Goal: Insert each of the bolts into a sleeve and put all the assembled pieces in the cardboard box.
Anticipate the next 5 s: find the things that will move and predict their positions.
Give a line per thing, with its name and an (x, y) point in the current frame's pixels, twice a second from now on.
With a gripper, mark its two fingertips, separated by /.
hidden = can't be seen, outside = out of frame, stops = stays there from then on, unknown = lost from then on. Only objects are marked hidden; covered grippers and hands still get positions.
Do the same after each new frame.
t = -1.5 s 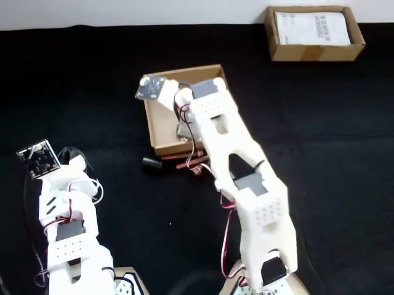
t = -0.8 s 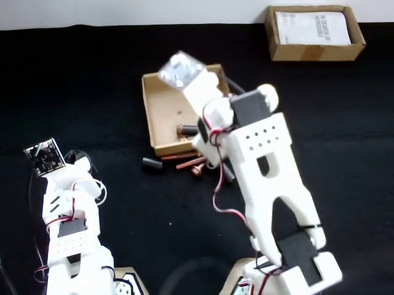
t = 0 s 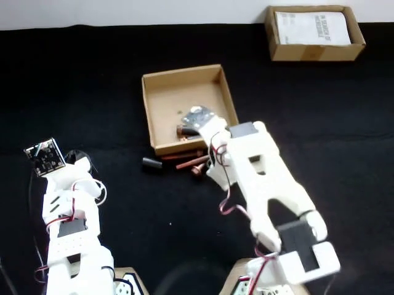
left gripper: (68, 153)/(73, 151) (68, 153)/(73, 151) (68, 153)/(73, 151) (68, 153)/(73, 151) (76, 159)/(81, 157) (93, 165)/(98, 164) (122, 159)/(129, 160) (169, 159)/(177, 166) (182, 148)/(188, 160) (192, 146)/(198, 161) (195, 152)/(201, 165)
right gripper: (218, 169)/(235, 162) (219, 170)/(235, 164) (221, 171)/(234, 165) (221, 162)/(233, 157) (232, 140)/(244, 136) (254, 135)/(267, 131) (283, 189)/(296, 187) (308, 207)/(321, 207) (321, 206)/(333, 207) (329, 205)/(342, 206) (329, 206)/(341, 207)

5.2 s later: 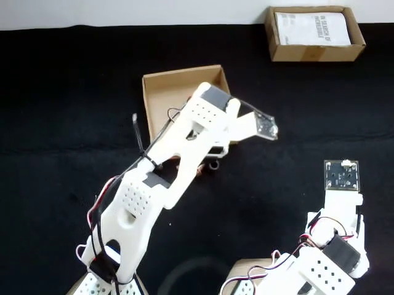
black sleeve: hidden hidden hidden (308, 176) (270, 159) (241, 156) (225, 159) (223, 158) (223, 157) stops
black sleeve: (214, 166) (214, 176) (214, 184) stops
copper bolt: (197, 161) (198, 159) (199, 153) (198, 132) (205, 119) (198, 114) hidden hidden hidden (217, 110) (221, 116)
left gripper: (195, 152)/(201, 165) (199, 153)/(203, 162) (202, 149)/(205, 155) (205, 126)/(208, 132) (206, 109)/(211, 112) (195, 104)/(202, 107) (208, 103)/(216, 106) (222, 115)/(229, 118) (220, 104)/(228, 107) (218, 96)/(226, 99) (220, 101)/(228, 104)
right gripper: (328, 206)/(340, 207) (327, 206)/(340, 207) (323, 201)/(336, 203) (305, 180)/(319, 184) (262, 159)/(277, 160) (233, 157)/(247, 156) (218, 161)/(232, 158) (215, 160)/(230, 157) stops

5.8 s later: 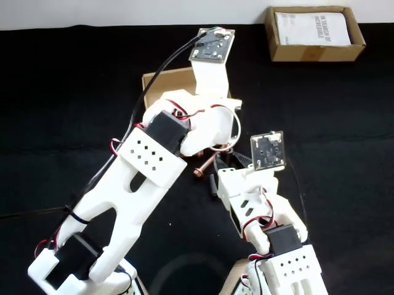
copper bolt in black sleeve: hidden hidden hidden hidden hidden (196, 130) (196, 130) hidden (203, 135) stops
black sleeve: (227, 155) (227, 155) (227, 155) hidden (238, 156) hidden hidden hidden hidden hidden hidden
copper bolt: (227, 125) (228, 127) (229, 130) hidden (237, 135) (233, 93) hidden (193, 125) stops
left gripper: (224, 111)/(231, 113) (226, 113)/(233, 116) (226, 128)/(234, 131) (214, 144)/(230, 153) (173, 147)/(198, 161) (104, 163)/(125, 171) (73, 175)/(92, 179) (79, 182)/(97, 185) (85, 186)/(101, 189) stops
right gripper: (220, 157)/(234, 154) (219, 157)/(234, 155) (219, 158)/(233, 155) (223, 158)/(238, 155) (230, 140)/(244, 137) (229, 97)/(241, 91) (213, 95)/(221, 86) (191, 125)/(195, 115) (187, 135)/(190, 123) (193, 150)/(200, 138) (200, 167)/(212, 158)

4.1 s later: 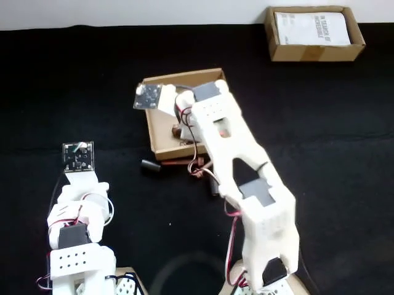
open cardboard box: (191, 114) (191, 114) (191, 114) (191, 114) (191, 114) (191, 114) (191, 114) (191, 114) (190, 110) (187, 102) (184, 96)
copper bolt in black sleeve: (203, 135) (203, 135) (203, 135) (203, 135) (203, 135) (203, 135) (203, 135) (203, 135) hidden hidden (195, 105)
copper bolt in black sleeve: (197, 142) (197, 142) (197, 142) (197, 142) (197, 142) (197, 142) (197, 142) hidden hidden hidden (191, 113)
copper bolt: (193, 130) (193, 128) (193, 127) (193, 126) (193, 126) (193, 126) (193, 126) (193, 126) (190, 122) (188, 108) (188, 97)
copper bolt: (209, 164) hidden hidden hidden hidden hidden (209, 164) hidden hidden hidden (187, 144)
copper bolt: (183, 162) (183, 162) (183, 162) (183, 162) (183, 162) (183, 162) (183, 162) hidden hidden hidden (146, 143)
left gripper: (86, 187)/(102, 189) (87, 186)/(103, 189) (87, 186)/(103, 188) (91, 181)/(108, 184) (100, 171)/(118, 173) (109, 160)/(129, 163) (144, 159)/(164, 165) (191, 165)/(208, 177) (197, 153)/(215, 165) (173, 137)/(192, 144) (167, 134)/(187, 138)
right gripper: (187, 136)/(190, 123) (194, 153)/(202, 142) (201, 171)/(215, 162) (212, 178)/(228, 170) (228, 168)/(243, 163) (245, 159)/(258, 156) (273, 156)/(285, 156) (312, 171)/(323, 175) (319, 176)/(329, 180) (304, 172)/(315, 175) (294, 171)/(305, 174)

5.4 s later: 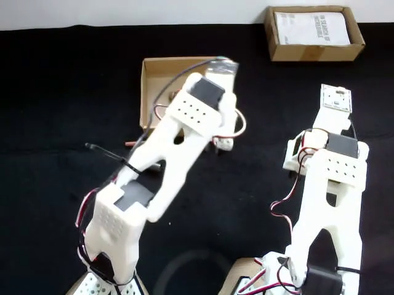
copper bolt: (188, 98) hidden hidden hidden (187, 109) hidden hidden (187, 109) (187, 109) (186, 106) (184, 102)
left gripper: (197, 146)/(218, 153) (172, 146)/(189, 143) (166, 151)/(185, 143) (166, 151)/(185, 143) (163, 133)/(182, 127) (168, 142)/(187, 135) (172, 150)/(191, 142) (169, 150)/(190, 141) (164, 151)/(183, 143) (165, 150)/(182, 141) (166, 148)/(178, 138)
right gripper: (294, 171)/(305, 174) (284, 171)/(295, 173) (280, 176)/(291, 177) (281, 172)/(292, 173) (284, 175)/(295, 176) (284, 175)/(295, 176) (284, 175)/(295, 176) (284, 175)/(295, 176) (283, 180)/(294, 181) stops

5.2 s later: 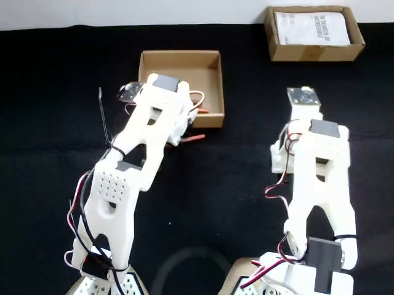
copper bolt: (185, 140) (183, 140) (181, 144) (186, 125) (176, 105) (199, 113) (222, 121) (232, 125) (233, 126) (230, 124) (227, 122)
left gripper: (166, 147)/(175, 136) (165, 143)/(171, 135) (168, 139)/(174, 134) (179, 116)/(186, 113) (173, 91)/(181, 92) (196, 100)/(204, 102) (220, 109)/(228, 112) (230, 115)/(238, 118) (230, 117)/(238, 121) (227, 114)/(235, 118) (224, 112)/(233, 116)
right gripper: (281, 181)/(292, 182) (278, 175)/(289, 175) (274, 172)/(285, 172) (260, 152)/(272, 151) (241, 140)/(255, 137) (232, 148)/(246, 144) (223, 155)/(237, 151) (222, 156)/(236, 152) (224, 154)/(238, 151) (221, 154)/(236, 151) (219, 154)/(233, 151)

